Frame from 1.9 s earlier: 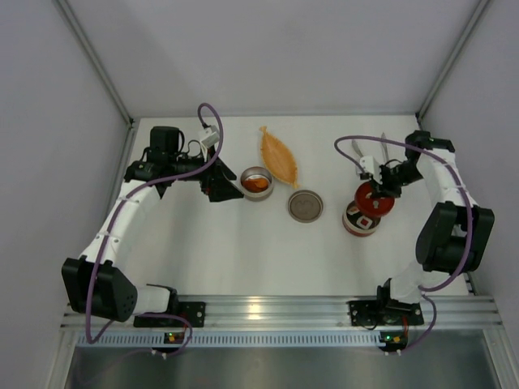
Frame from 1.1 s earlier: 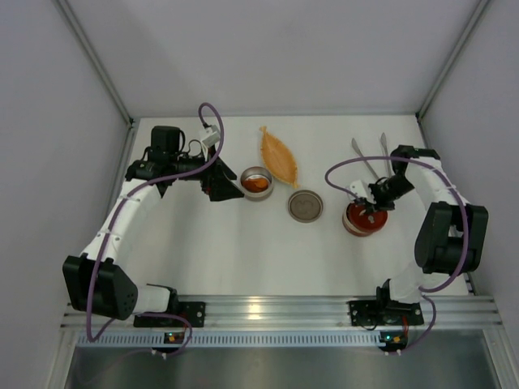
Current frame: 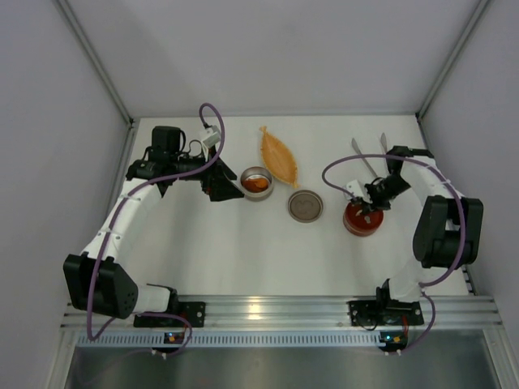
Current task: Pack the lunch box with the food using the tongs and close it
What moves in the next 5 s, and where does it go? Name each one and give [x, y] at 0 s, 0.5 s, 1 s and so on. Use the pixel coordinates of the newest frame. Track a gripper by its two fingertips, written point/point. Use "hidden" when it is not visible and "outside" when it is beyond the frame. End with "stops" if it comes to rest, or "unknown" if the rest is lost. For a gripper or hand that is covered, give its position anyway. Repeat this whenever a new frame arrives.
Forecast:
red round lid: [363, 216] [354, 216] [326, 238] [292, 258] [282, 262] stops
red round container: [362, 219] [353, 220] [325, 241] [291, 261] [281, 265] stops
taupe round lid: [305, 206] [305, 206] [305, 206] [305, 206] [305, 206] hidden [305, 206] [305, 206] [307, 207] [309, 206] [313, 191]
robot's left gripper: [237, 177]/[244, 193] [237, 177]/[244, 193] [235, 175]/[243, 192] [216, 167]/[226, 178] [216, 170]/[226, 182] [216, 172]/[226, 185] [211, 174]/[224, 187] [209, 176]/[223, 189] [208, 178]/[223, 191] [211, 181]/[224, 195] [229, 183]/[237, 193]
robot's right gripper: [362, 214]/[361, 213] [352, 214]/[352, 213] [323, 235]/[323, 234] [286, 257]/[286, 256] [277, 271]/[276, 260] [279, 258]/[279, 240] [301, 213]/[307, 201] [316, 207]/[322, 202] [321, 200]/[326, 197] [318, 199]/[318, 199] [321, 171]/[321, 171]

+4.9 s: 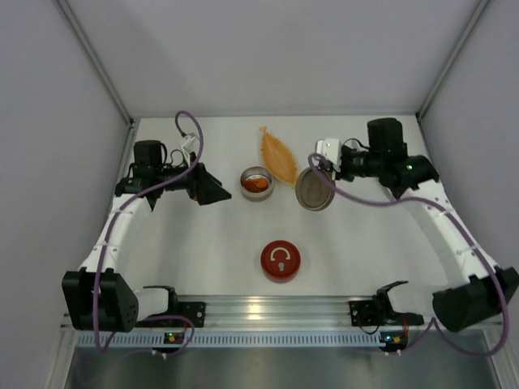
taupe round lid: [315, 189] [308, 201] [301, 196] [285, 188] [272, 189] [277, 214] [278, 221] [276, 223] [276, 224] [275, 225] [274, 217]
robot's left gripper: [222, 184]/[231, 194] [262, 180]/[270, 193] [285, 187]/[298, 205] [283, 194]/[286, 199] [257, 206]/[257, 213] [271, 212]/[269, 213] [271, 212]/[270, 214] [271, 214]/[269, 216] [270, 214]/[268, 216] [269, 216]/[267, 218] [268, 213]/[264, 220]
robot's right gripper: [319, 166]/[319, 166] [313, 181]/[313, 181] [304, 176]/[304, 176] [309, 177]/[320, 148] [315, 177]/[329, 165] [296, 208]/[300, 204] [314, 209]/[318, 188] [293, 226]/[290, 207] [285, 226]/[282, 213] [280, 226]/[278, 218] [274, 222]/[273, 221]

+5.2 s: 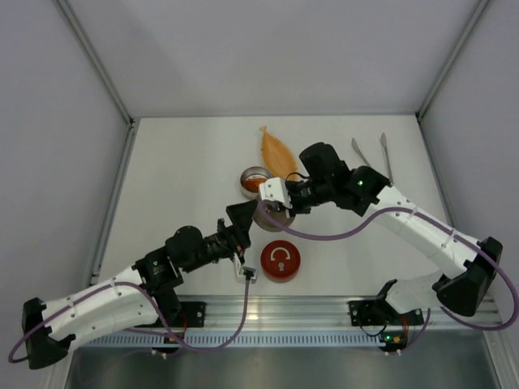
taupe round lid: [273, 211] [267, 188] [261, 175] [257, 181] [255, 180] [256, 182] [262, 193] [246, 215] [240, 235] [238, 252] [238, 261]
taupe steel-lined container: [257, 183] [257, 183] [257, 183] [257, 183] [256, 183] [257, 185] [262, 196] [246, 218] [240, 238] [238, 254] [238, 263]
robot's left gripper: [257, 202]/[252, 218] [186, 176]/[209, 203] [192, 195]/[219, 211] [196, 194]/[222, 201] [197, 192]/[222, 199] [196, 192]/[222, 199] [190, 189]/[217, 193] [179, 179]/[207, 179] [168, 170]/[195, 165] stops
robot's right gripper: [275, 207]/[275, 207] [270, 168]/[270, 167] [260, 174]/[260, 174] [257, 181]/[257, 180] [255, 178]/[255, 178] [253, 177]/[253, 177] [261, 191]/[261, 191] [245, 212]/[245, 212] [237, 233]/[237, 232] [235, 255]/[235, 255] [237, 265]/[238, 251]

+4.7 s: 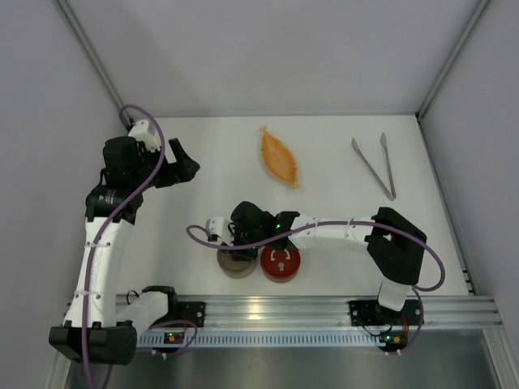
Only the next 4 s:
taupe round lid: [237, 257] [239, 263] [241, 269] [242, 273] [241, 273] [240, 272] [238, 271] stops
taupe steel-lined container: [237, 259] [239, 266] [241, 272] [242, 276] [241, 275] [240, 274] [238, 273] stops
robot's left gripper: [171, 170]/[198, 165] [171, 170]/[198, 164] [172, 171]/[199, 166] [174, 174]/[201, 170] [174, 174]/[201, 170] [174, 174]/[201, 170] [174, 174]/[201, 171] [178, 176]/[204, 173] [177, 177]/[204, 176]
robot's right gripper: [235, 259]/[235, 254] [241, 266]/[242, 252] [253, 280]/[250, 266] [249, 279]/[245, 268] [241, 269]/[241, 268] [243, 275]/[242, 268] [239, 270]/[238, 263] [240, 260]/[240, 242] [309, 181]/[331, 161]

